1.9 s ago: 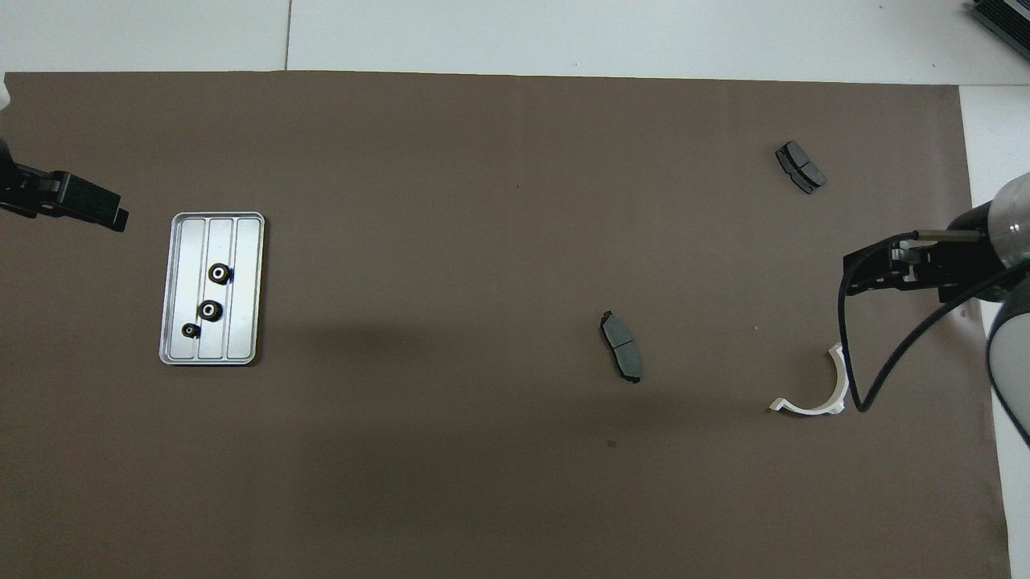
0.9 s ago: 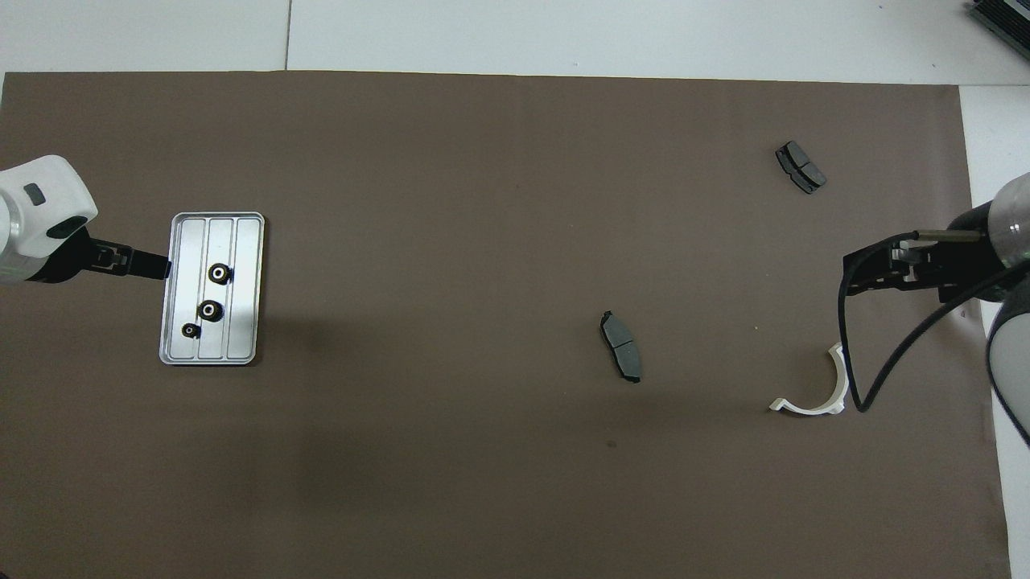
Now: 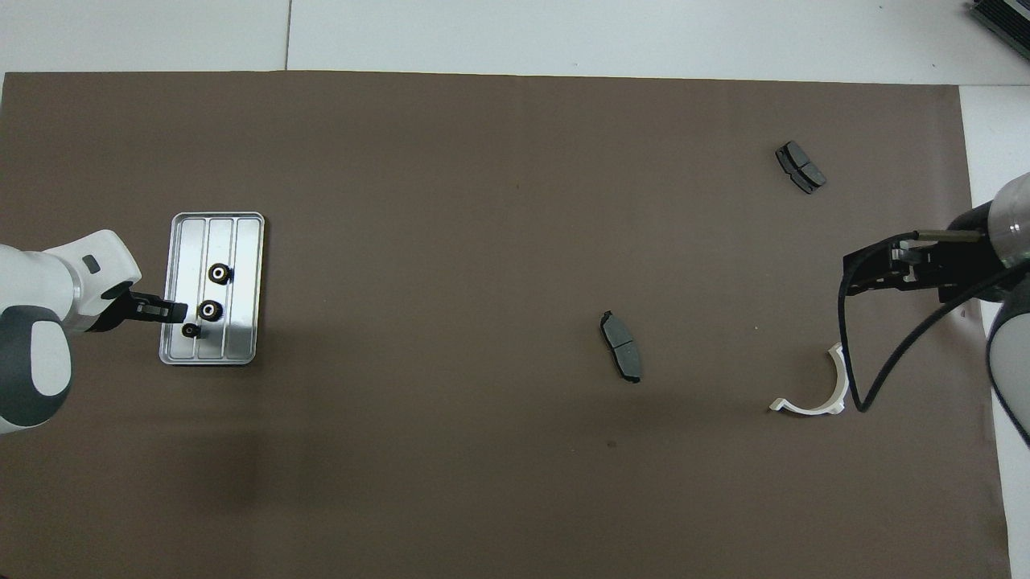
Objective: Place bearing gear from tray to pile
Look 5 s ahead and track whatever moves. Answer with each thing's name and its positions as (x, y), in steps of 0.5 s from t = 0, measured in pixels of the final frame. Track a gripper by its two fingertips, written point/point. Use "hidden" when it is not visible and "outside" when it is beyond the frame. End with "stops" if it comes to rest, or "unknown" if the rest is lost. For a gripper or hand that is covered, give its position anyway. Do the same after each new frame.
small black bearing gear: (190, 330) (190, 330) (190, 330) (190, 330) (190, 330) (190, 330) (190, 330) (191, 326) (202, 290) (377, 285) hidden
robot's left gripper: (177, 307)/(139, 301) (192, 325)/(159, 319) (200, 329)/(168, 324) (202, 329)/(173, 323) (202, 329)/(177, 325) (199, 328)/(181, 325) (198, 328)/(183, 325) (185, 303)/(170, 300) (286, 272)/(270, 271) (416, 301)/(401, 304) (498, 309)/(479, 313)

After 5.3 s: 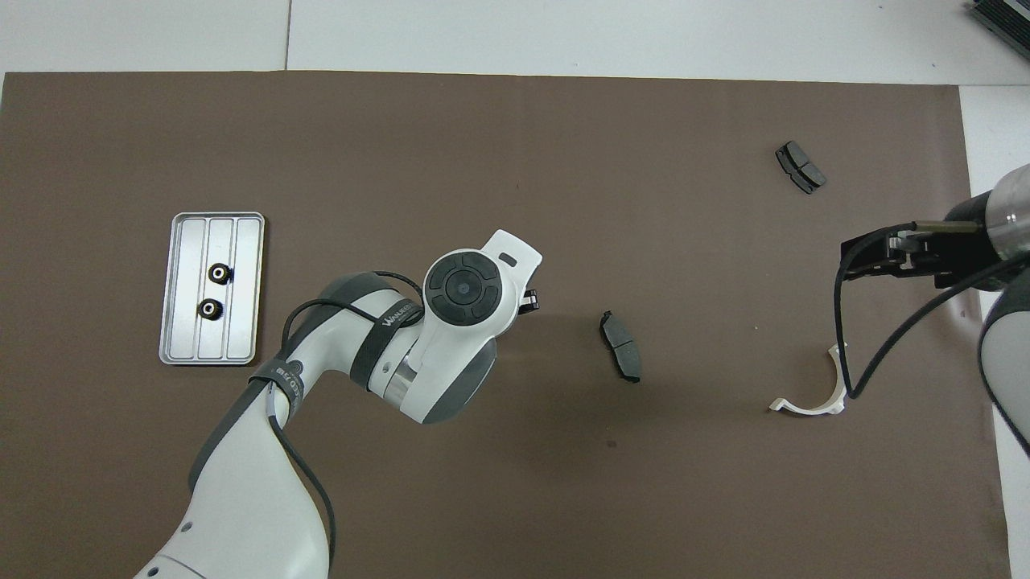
black bearing gear: (211, 309) hidden (211, 309) (211, 309) (211, 309) (211, 309) (211, 309) (211, 309) (211, 309) (211, 309) (253, 290)
robot's left gripper: (504, 301)/(470, 309) (365, 247)/(303, 257) (215, 255)/(155, 247) (199, 275)/(148, 264) (222, 277)/(175, 266) (237, 295)/(198, 286) (231, 300)/(194, 291) (223, 309)/(191, 300) (219, 309)/(191, 301) (215, 308)/(195, 302) (210, 285)/(189, 280)
robot's right gripper: (934, 275)/(847, 268) (851, 277)/(773, 276) (685, 290)/(617, 288) (582, 304)/(521, 302) (533, 300)/(478, 297) (514, 315)/(471, 314) (505, 310)/(471, 309) (504, 312)/(479, 311) (499, 312)/(484, 311) (563, 251)/(548, 249) (675, 227)/(661, 225)

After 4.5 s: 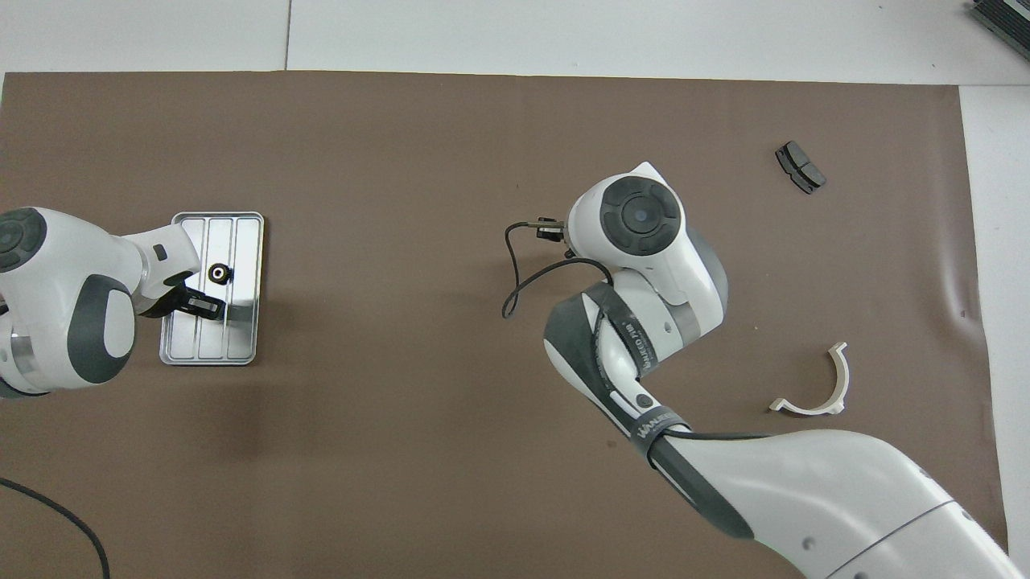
black bearing gear: (211, 309) (257, 287) (322, 278) (409, 294) hidden (492, 301) (492, 301) (492, 301) hidden hidden hidden
robot's left gripper: (215, 308)/(195, 302) (213, 279)/(191, 275) (335, 275)/(313, 278) (453, 293)/(433, 300) (509, 292)/(474, 304) (469, 268)/(415, 286) (309, 238)/(250, 243) (223, 240)/(168, 242) (225, 256)/(183, 258) (228, 262)/(197, 264) (227, 264)/(205, 265)
robot's right gripper: (577, 243)/(562, 241) (680, 228)/(666, 226) (696, 216)/(681, 214) (696, 212)/(682, 210) (717, 208)/(665, 200) (716, 211)/(658, 203) (613, 255)/(553, 251) (540, 282)/(482, 282) (517, 289)/(463, 289) (518, 298)/(472, 298) (507, 307)/(475, 306)

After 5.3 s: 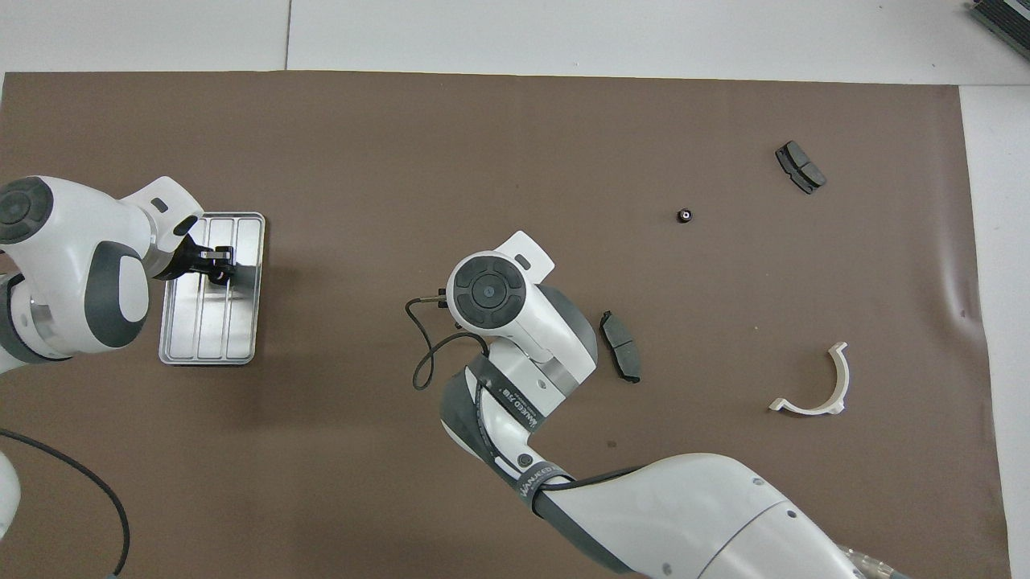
black bearing gear: (219, 273) (227, 259) (318, 264) (384, 273) (436, 280) hidden (499, 302) (499, 302) (499, 302) hidden hidden
robot's left gripper: (227, 264)/(207, 265) (234, 251)/(213, 252) (325, 253)/(303, 258) (424, 266)/(403, 275) (496, 275)/(476, 285) (530, 286)/(487, 305) (457, 227)/(409, 252) (278, 195)/(216, 212) (175, 188)/(106, 191) (162, 175)/(90, 176) (138, 219)/(59, 219)
robot's right gripper: (499, 300)/(476, 300) (505, 290)/(485, 290) (573, 238)/(551, 236) (649, 257)/(627, 255) (672, 306)/(651, 306) (694, 337)/(673, 339) (716, 336)/(671, 340) (653, 301)/(596, 302) (571, 290)/(512, 290) (524, 291)/(470, 291) (521, 300)/(476, 300)

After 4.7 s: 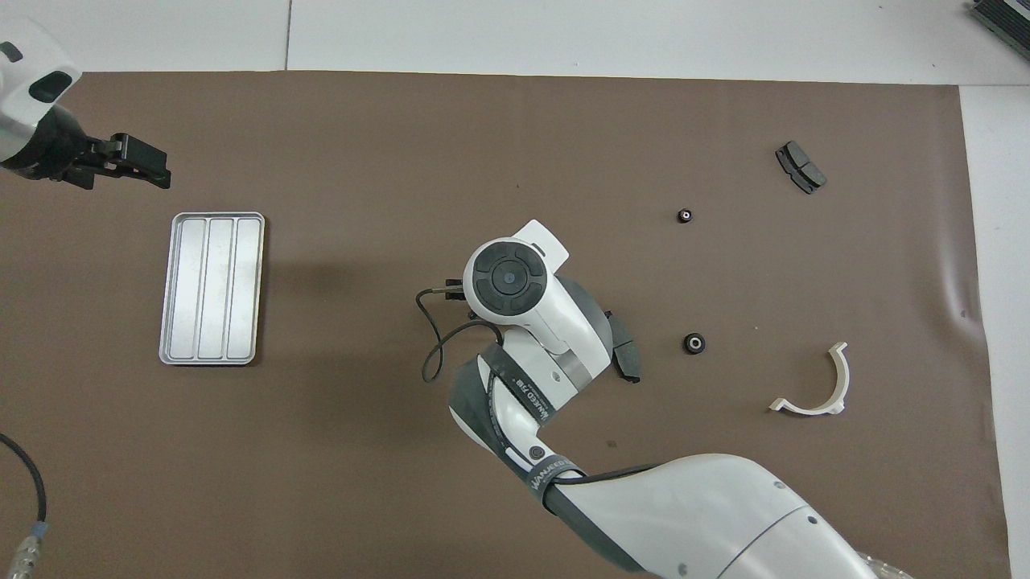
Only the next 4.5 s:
robot's left gripper: (155, 192)/(81, 193) (128, 245)/(47, 245) (130, 256)/(48, 255) (128, 247)/(44, 244) (120, 238)/(36, 236) stops
robot's right gripper: (521, 293)/(470, 293) (521, 302)/(479, 302) (510, 300)/(489, 300) (531, 277)/(511, 275) (667, 248)/(645, 247) (756, 262)/(735, 263) (790, 275)/(743, 277) (832, 242)/(768, 239) (909, 226)/(828, 219) (942, 261)/(853, 252)

